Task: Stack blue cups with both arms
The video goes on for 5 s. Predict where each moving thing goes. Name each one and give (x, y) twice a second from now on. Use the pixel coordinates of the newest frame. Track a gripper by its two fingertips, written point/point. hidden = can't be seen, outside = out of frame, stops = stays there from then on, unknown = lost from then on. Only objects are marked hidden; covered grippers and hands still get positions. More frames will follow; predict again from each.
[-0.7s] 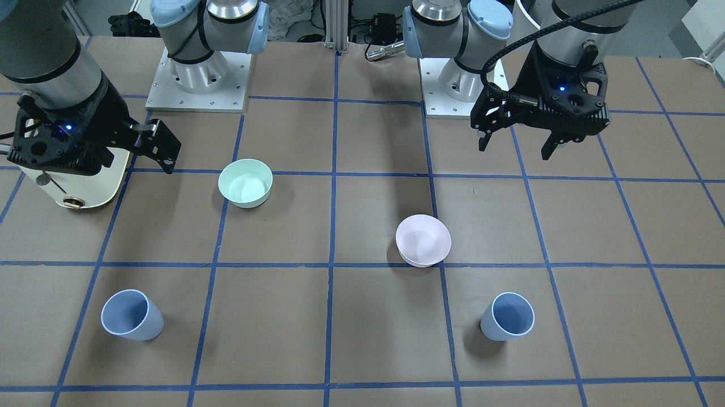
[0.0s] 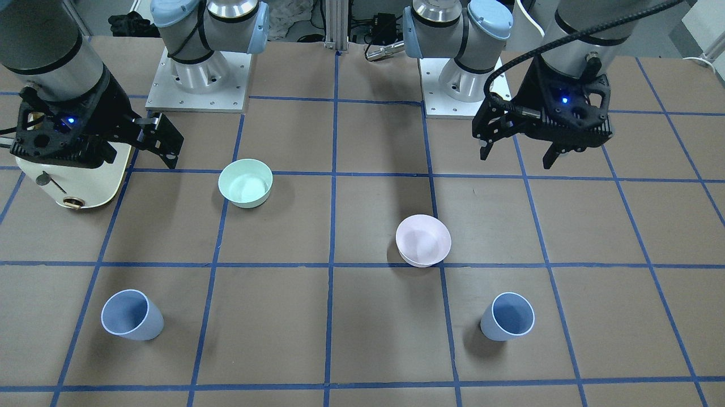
blue cup: (507, 317) (507, 317) (507, 317) (506, 317) (464, 313) (385, 305) (357, 297) (343, 290) (329, 283) stops
blue cup: (131, 315) (131, 315) (131, 315) (131, 315) (131, 315) (131, 315) (131, 315) (131, 315) (131, 315) (135, 306) (139, 295)
robot's left gripper: (541, 168)/(483, 159) (535, 289)/(480, 276) (513, 328)/(466, 316) (500, 323)/(470, 316) (472, 325)/(470, 324) (371, 307)/(369, 307) (318, 280)/(315, 280) (348, 289)/(313, 283) (444, 218)/(384, 217) (486, 152)/(429, 155) (511, 154)/(454, 156)
robot's right gripper: (173, 165)/(117, 159) (174, 165)/(118, 159) (173, 167)/(117, 162) (171, 172)/(116, 166) (166, 190)/(110, 184) (141, 244)/(85, 237) (100, 298)/(46, 292) (109, 305)/(59, 300) (123, 300)/(75, 296) (122, 304)/(104, 303) (109, 300)/(106, 300)

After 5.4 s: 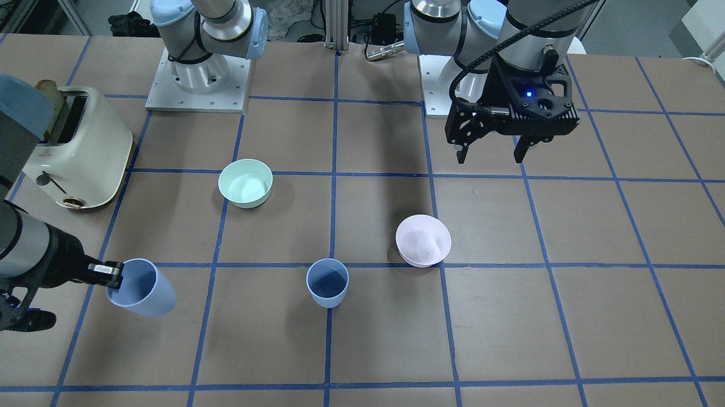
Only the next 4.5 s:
blue cup: (142, 287) (208, 269) (275, 251) (319, 243) (327, 251) (327, 262) (326, 274) stops
robot's right gripper: (121, 282)/(118, 282) (208, 254)/(206, 253) (281, 233)/(279, 232) (300, 231)/(298, 230) (308, 241)/(306, 240) (308, 250)/(304, 249) (317, 260)/(279, 252) (266, 252)/(211, 246) (196, 215)/(137, 211) (171, 171)/(111, 166)

